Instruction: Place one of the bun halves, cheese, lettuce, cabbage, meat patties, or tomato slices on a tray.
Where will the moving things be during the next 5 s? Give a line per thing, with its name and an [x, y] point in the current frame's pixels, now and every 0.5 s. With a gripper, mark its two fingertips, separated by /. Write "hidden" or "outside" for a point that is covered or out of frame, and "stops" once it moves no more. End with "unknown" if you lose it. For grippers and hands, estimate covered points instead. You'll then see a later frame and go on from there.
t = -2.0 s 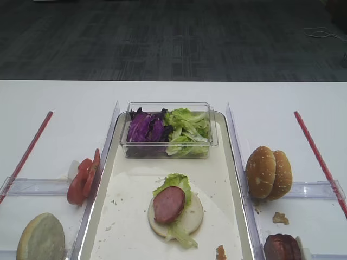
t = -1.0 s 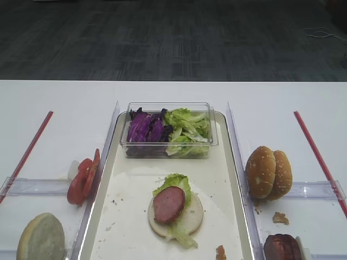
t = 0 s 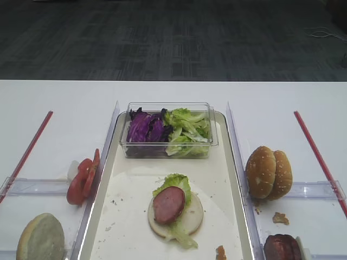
black robot gripper: outside outside outside [17, 68]/[55, 68] [47, 76]/[82, 78] [100, 87]/[132, 91] [120, 102]/[149, 106] [128, 118]/[153, 122] [134, 130]/[154, 133] [138, 132]/[146, 134] [141, 131]/[147, 132]

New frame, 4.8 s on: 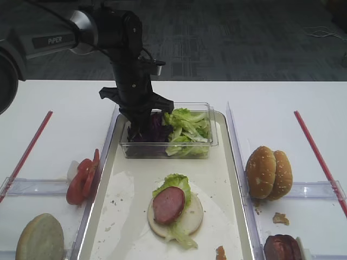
purple cabbage leaf: [142, 127] [147, 123] [145, 112] [144, 120] [153, 160] [165, 186] [174, 192] [175, 195] [175, 196] [175, 197] [175, 199]
black robot gripper: [139, 133]/[145, 134] [146, 128]/[151, 128] [144, 119]/[148, 120] [141, 126]/[146, 126] [150, 161]/[155, 162] [162, 186]/[168, 187] [172, 191]/[178, 193] [173, 194]/[178, 195] [173, 194]/[179, 196] [168, 187]/[185, 194] [163, 179]/[191, 191]

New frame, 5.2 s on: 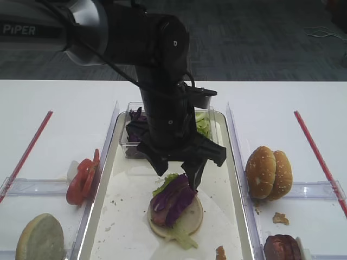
black robot gripper: [160, 175]/[194, 190] [153, 161]/[186, 174] [145, 146]/[178, 157] [126, 131]/[159, 139] [86, 117]/[118, 120] [57, 112]/[91, 114] [39, 112]/[74, 115] [9, 120]/[49, 124] outside outside outside

